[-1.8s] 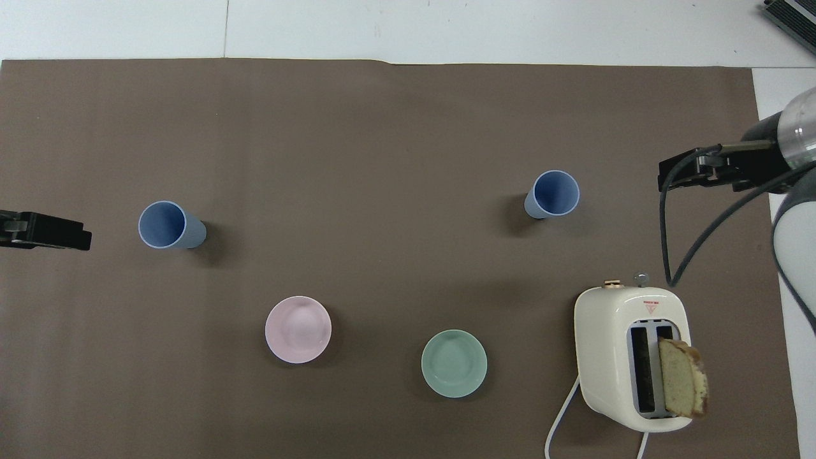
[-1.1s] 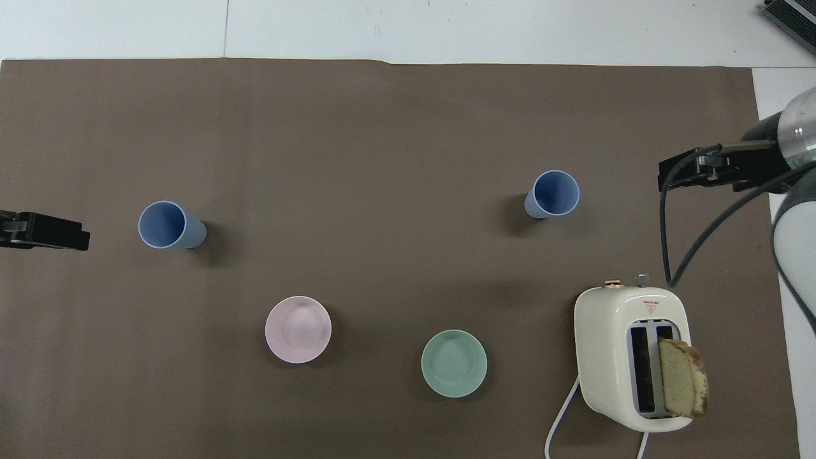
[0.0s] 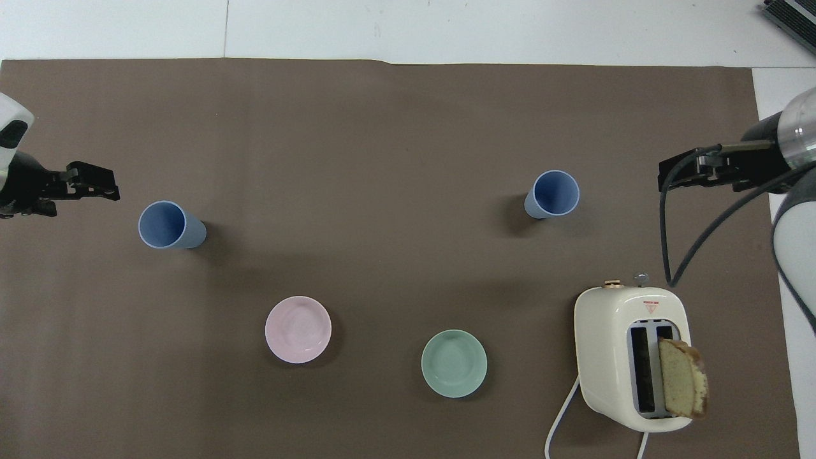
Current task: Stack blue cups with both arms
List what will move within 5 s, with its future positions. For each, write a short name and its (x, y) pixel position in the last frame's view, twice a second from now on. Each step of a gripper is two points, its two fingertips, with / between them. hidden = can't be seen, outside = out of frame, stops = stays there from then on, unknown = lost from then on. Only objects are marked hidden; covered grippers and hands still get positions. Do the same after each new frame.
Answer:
blue cup: (171, 226) (171, 226) (171, 226) (170, 214) (209, 191) (294, 190) (355, 200) (384, 209) stops
robot's left gripper: (114, 191)/(57, 206) (154, 201)/(108, 219) (164, 217)/(124, 234) (155, 220)/(151, 221) (162, 189)/(160, 190) (269, 195)/(267, 196) (341, 205)/(339, 206) (364, 211)/(362, 212) (365, 214)/(360, 217) (351, 191)/(312, 213) (268, 184)/(215, 202)
robot's right gripper: (734, 182)/(664, 183) (734, 182)/(664, 183) (734, 182)/(664, 183) (734, 182)/(664, 183) (734, 182)/(664, 183) (734, 182)/(664, 183) (734, 182)/(664, 183) (734, 182)/(664, 183) (734, 182)/(664, 183) (734, 182)/(664, 183) (712, 167)/(647, 166)

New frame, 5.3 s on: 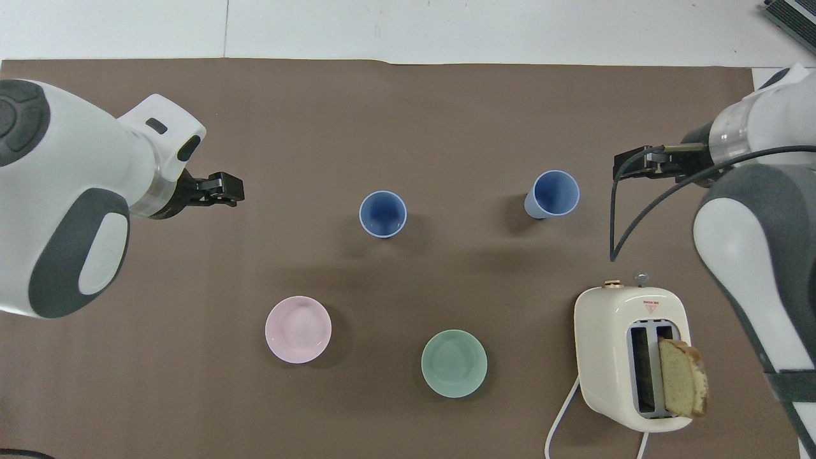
blue cup: (552, 195) (552, 195) (552, 195) (549, 190) (542, 177) (513, 166) (451, 167) (398, 178) (384, 187) (384, 193) (384, 197)
robot's left gripper: (229, 195)/(172, 206) (165, 213)/(105, 208) (117, 229)/(48, 221) (99, 230)/(26, 223) (85, 217)/(12, 212) (83, 217)/(10, 213) (85, 218)/(12, 214) stops
robot's right gripper: (674, 176)/(616, 174) (625, 179)/(578, 177) (600, 182)/(555, 181) (578, 183)/(553, 183) (565, 180)/(563, 180) (556, 163)/(553, 162) (472, 171)/(469, 171) (413, 184)/(410, 184) (412, 183)/(410, 183) (411, 193)/(408, 193) (412, 195)/(409, 195)

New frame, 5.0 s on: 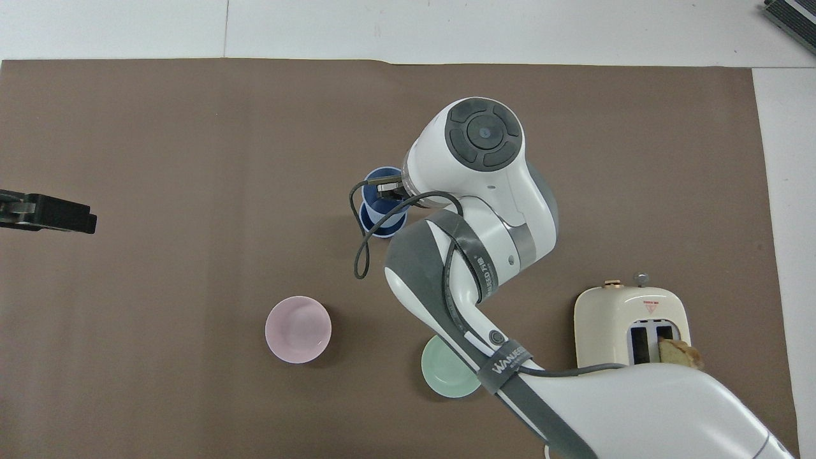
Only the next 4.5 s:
blue cup: (384, 196) (384, 200) (384, 213) stops
robot's right gripper: (412, 195)/(409, 195) (410, 199)/(407, 199) (417, 203)/(400, 204) (436, 194)/(386, 197) (522, 170)/(464, 166) (634, 152)/(568, 146) (724, 166)/(650, 162) (809, 162)/(731, 161) outside/(753, 163) outside/(766, 170)

